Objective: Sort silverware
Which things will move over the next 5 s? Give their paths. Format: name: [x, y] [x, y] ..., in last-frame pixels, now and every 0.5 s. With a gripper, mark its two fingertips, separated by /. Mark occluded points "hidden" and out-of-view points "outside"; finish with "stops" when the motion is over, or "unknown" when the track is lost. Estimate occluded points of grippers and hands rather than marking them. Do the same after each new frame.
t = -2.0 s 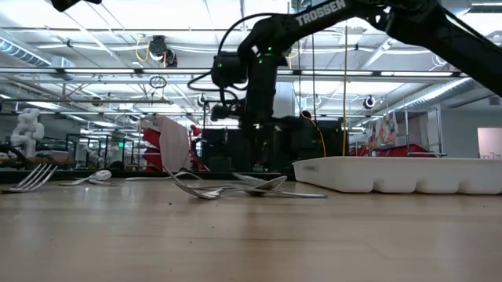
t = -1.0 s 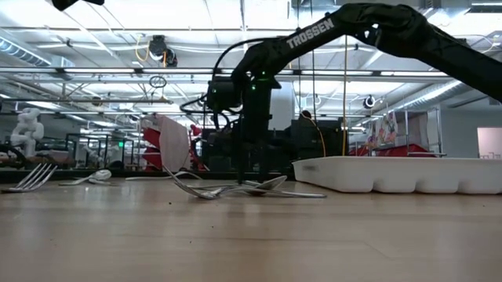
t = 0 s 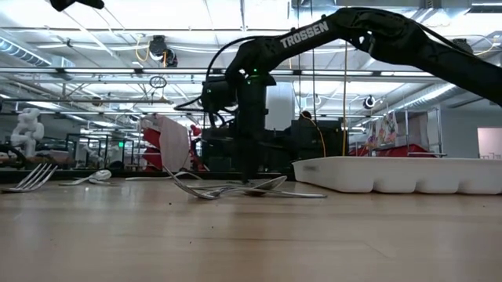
silver table knife: [250, 181] [255, 155] [284, 99] [297, 70] [253, 48] [209, 26] [170, 45] [133, 73] [185, 68] [230, 69] [265, 76]
robot's left gripper: [105, 10]/[105, 10] [106, 10]/[106, 9] [113, 4]/[113, 4] [116, 2]/[116, 1] [116, 3]/[116, 2] [121, 4]/[122, 4] [124, 7]/[125, 7] stops
robot's right gripper: [248, 184]/[248, 184] [250, 157]/[250, 157] [284, 100]/[284, 100] [296, 71]/[296, 71] [288, 69]/[288, 69] [211, 16]/[211, 16] [149, 40]/[149, 40] [129, 61]/[129, 61] [185, 82]/[185, 82] [241, 35]/[241, 35] outside

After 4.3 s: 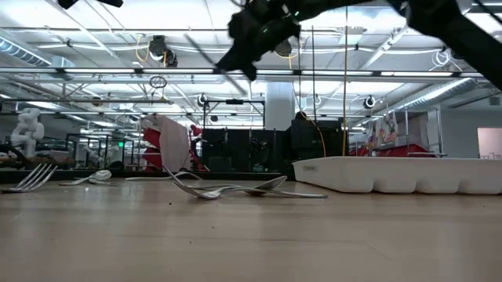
silver table knife: [217, 66] [251, 73] [286, 81] [321, 89] [333, 132] hidden hidden hidden hidden hidden hidden
robot's left gripper: [124, 9]/[125, 8] [124, 9]/[125, 8] [130, 2]/[130, 1] [129, 3]/[129, 2] [129, 3]/[130, 2] [129, 3]/[129, 2] [129, 4]/[129, 3] [147, 34]/[148, 33] [181, 113]/[182, 113] [183, 145]/[183, 145] [180, 157]/[183, 158]
robot's right gripper: [217, 68]/[217, 68] outside [341, 33]/[342, 33] [315, 87]/[315, 87] [329, 137]/[329, 137] [328, 173]/[328, 173] [327, 173]/[338, 178] [297, 110]/[315, 120] [341, 26]/[355, 35] [369, 3]/[382, 16] [376, 9]/[388, 19]

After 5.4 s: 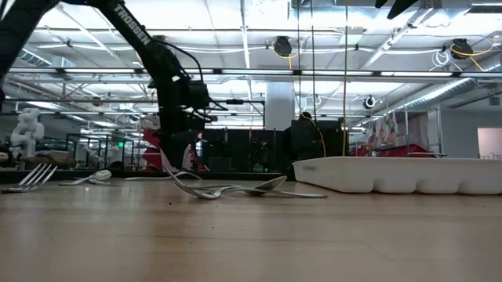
silver fork: [165, 177] [169, 167] [174, 156] [188, 115] hidden hidden hidden hidden hidden hidden [320, 31]
robot's left gripper: [173, 166]/[178, 169] [174, 180]/[176, 181] [182, 159]/[183, 159] [208, 119]/[208, 118] outside outside outside outside outside outside [208, 27]/[204, 4]
robot's right gripper: [376, 9]/[388, 19] [374, 8]/[386, 18] [373, 10]/[386, 19] outside outside outside outside outside outside outside [290, 5]/[290, 5]

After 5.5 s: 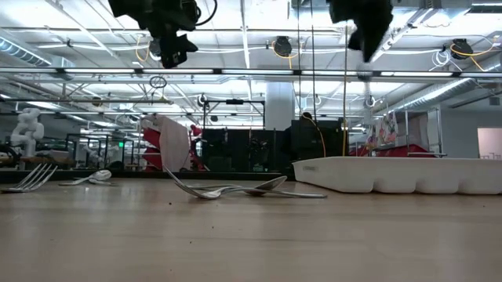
silver fork: [366, 97] [369, 128] [368, 114] [420, 123] [421, 128] [400, 128] [385, 144] hidden hidden hidden hidden
robot's left gripper: [196, 50]/[193, 31] [190, 53]/[187, 33] [185, 55]/[183, 36] [187, 60]/[186, 42] [187, 61]/[186, 43] [188, 64]/[187, 48] [189, 64]/[188, 47] [189, 64]/[188, 47] [189, 64]/[188, 48] [189, 71]/[188, 56] [183, 45]/[179, 26]
robot's right gripper: [365, 64]/[365, 64] [363, 102]/[363, 102] [368, 89]/[368, 89] [414, 95]/[414, 95] [413, 104]/[413, 104] [389, 97]/[389, 97] [374, 128]/[374, 128] [366, 153]/[366, 153] [368, 155]/[363, 159] [328, 90]/[324, 95] [256, 49]/[246, 54]

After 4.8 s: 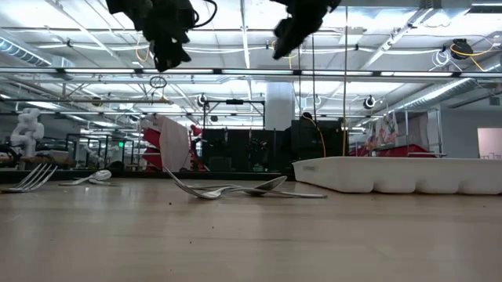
silver fork: [224, 187] [224, 187] [224, 187] [225, 187] [227, 187] [228, 187] [228, 187] [228, 187] [228, 187] [230, 187] [235, 186]
robot's left gripper: [189, 61]/[187, 44] [167, 27]/[162, 6] [151, 21]/[145, 0] [150, 22]/[145, 2] [151, 25]/[146, 5] [152, 26]/[146, 6] stops
robot's right gripper: [282, 52]/[276, 59] [235, 91]/[223, 92] [220, 133]/[202, 129] [244, 195]/[223, 191] [239, 196]/[237, 196] [239, 188]/[230, 187] [243, 185]/[233, 183] [241, 172]/[233, 171] [239, 184]/[231, 183] [240, 187]/[233, 185] [249, 197]/[248, 197]

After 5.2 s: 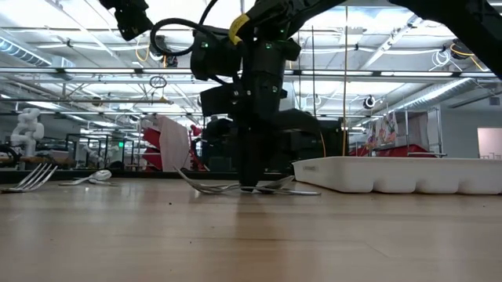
silver fork: [238, 186] [228, 97] [275, 54] [326, 68] hidden hidden hidden hidden hidden hidden hidden
robot's left gripper: [152, 28]/[146, 10] [155, 27]/[149, 9] [162, 24]/[156, 7] [165, 23]/[160, 6] [166, 23]/[161, 7] [166, 27]/[162, 11] stops
robot's right gripper: [246, 190]/[246, 190] [227, 98]/[227, 98] [261, 40]/[261, 40] [309, 66]/[309, 66] [386, 93]/[386, 93] [392, 157]/[392, 157] [395, 172]/[395, 172] [386, 170]/[399, 170] [303, 79]/[318, 90] [269, 86]/[290, 104] [270, 134]/[307, 158]

